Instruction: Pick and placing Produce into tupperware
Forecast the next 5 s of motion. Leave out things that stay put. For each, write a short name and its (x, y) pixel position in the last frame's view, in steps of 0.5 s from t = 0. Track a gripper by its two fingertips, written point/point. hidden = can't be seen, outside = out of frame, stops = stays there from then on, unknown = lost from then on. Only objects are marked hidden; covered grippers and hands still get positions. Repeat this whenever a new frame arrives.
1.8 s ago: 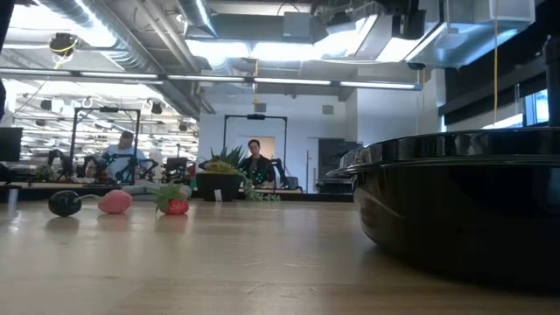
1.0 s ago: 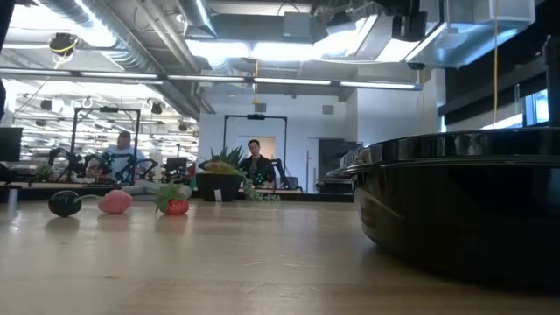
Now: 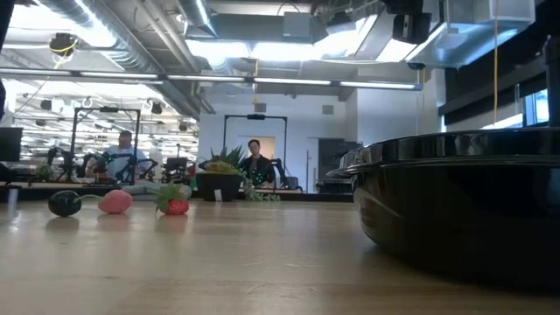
black plastic container: (466, 205) (466, 205) (466, 205) (466, 205) (467, 182) (470, 189) (471, 205) stops
yellow toy fruit: hidden (394, 1) (482, 15) hidden hidden hidden hidden hidden hidden hidden hidden
robot's left gripper: outside outside outside outside outside outside (251, 24)/(257, 2) (141, 115)/(145, 114) (111, 163)/(107, 164) (113, 177)/(120, 178) (110, 200)/(121, 202)
robot's right gripper: outside outside outside/(451, 34) outside outside outside outside/(508, 29) outside/(415, 48) (397, 11)/(401, 59) stops

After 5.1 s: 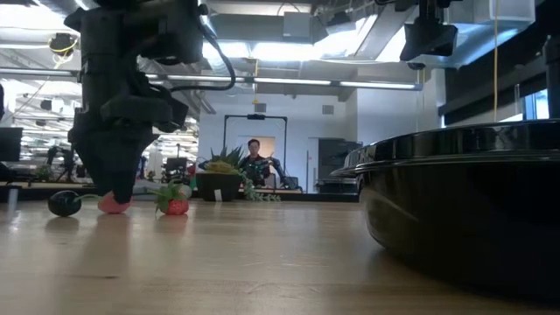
pink toy fruit: (115, 202) (116, 202) (161, 187) (272, 151) (383, 116) hidden hidden hidden hidden hidden hidden
robot's left gripper: (113, 202)/(124, 203) (112, 203)/(119, 204) (107, 202)/(109, 202) (250, 74)/(252, 65) (392, 58)/(396, 43) (409, 142)/(418, 119) (361, 138)/(377, 72) (204, 106)/(208, 83) (173, 160)/(194, 165) (160, 199)/(179, 209) (155, 214)/(174, 223)
robot's right gripper: (397, 11)/(401, 59) (397, 12)/(401, 59) (386, 4)/(392, 54) (389, 6)/(396, 55) (399, 19)/(411, 64) (398, 19)/(410, 64) (398, 19)/(410, 64) (394, 20)/(406, 64) (388, 18)/(401, 63) stops

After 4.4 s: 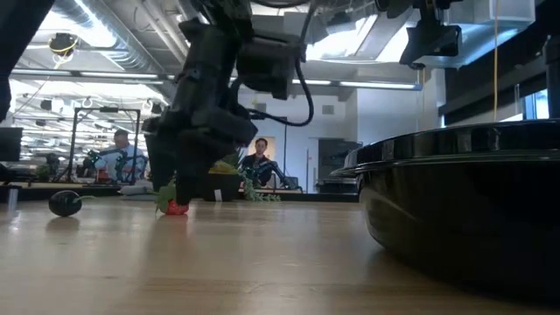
red strawberry: (173, 203) (174, 203) (174, 203) (174, 203) (235, 136) (332, 75) (376, 94) hidden hidden hidden hidden
robot's left gripper: (160, 195)/(179, 204) (159, 207)/(178, 217) (155, 220)/(170, 227) (159, 221)/(165, 225) (196, 191)/(201, 185) (329, 97)/(336, 69) (382, 113)/(397, 91) (402, 162)/(427, 134) (323, 112)/(335, 79) (174, 103)/(164, 99) (134, 152)/(117, 152)
robot's right gripper: (389, 18)/(401, 63) (389, 18)/(400, 63) (385, 18)/(397, 62) (385, 18)/(396, 62) (384, 17)/(396, 61) (384, 17)/(396, 61) (379, 11)/(390, 57) stops

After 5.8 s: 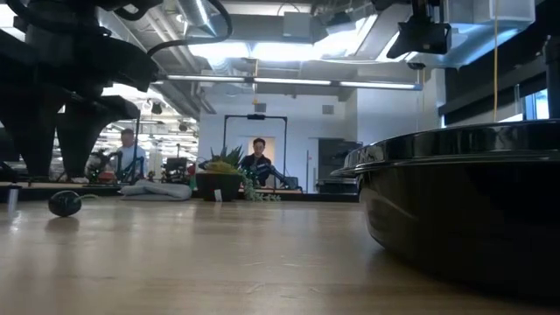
dark cherry with green stem: (65, 203) (65, 203) (65, 203) (65, 203) (65, 203) (63, 203) (52, 193) (136, 116) (275, 50) (354, 50) (398, 67)
robot's left gripper: (75, 178)/(46, 178) (75, 178)/(50, 177) (76, 178)/(50, 178) (86, 177)/(64, 178) (78, 202)/(52, 206) (80, 216)/(53, 222) (65, 219)/(49, 222) (125, 143)/(111, 130) (358, 0)/outside outside outside
robot's right gripper: (377, 10)/(388, 57) (378, 10)/(388, 56) (378, 10)/(387, 56) (378, 10)/(387, 56) (377, 12)/(386, 57) (377, 12)/(386, 57) (377, 12)/(385, 57) (437, 26)/(456, 69) (486, 54)/(501, 84) (482, 66)/(471, 87) (512, 84)/(492, 95)

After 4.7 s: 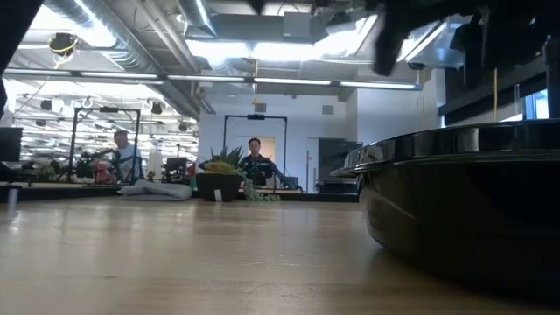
dark cherry with green stem: (388, 52) (404, 78) (421, 104) (431, 120) hidden hidden hidden hidden hidden hidden hidden
robot's left gripper: outside outside outside (512, 98)/(542, 58) (319, 28)/(326, 12) outside (197, 25)/(198, 18) (167, 59)/(168, 52) (157, 82)/(159, 74) (154, 94)/(155, 85) (154, 92)/(155, 84)
robot's right gripper: (484, 70)/(468, 89) (513, 84)/(492, 95) (513, 84)/(492, 95) (514, 84)/(494, 95) (486, 61)/(479, 79) (407, 20)/(416, 30) (425, 23)/(439, 30) (442, 40)/(455, 51) (450, 49)/(461, 64) (443, 58)/(455, 73) (435, 60)/(445, 79)

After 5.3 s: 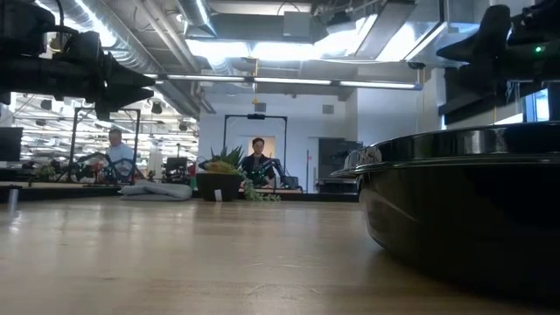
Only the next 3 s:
robot's right gripper: (435, 55)/(443, 75) (437, 41)/(442, 62) (426, 80)/(432, 94) (426, 88)/(431, 101) stops

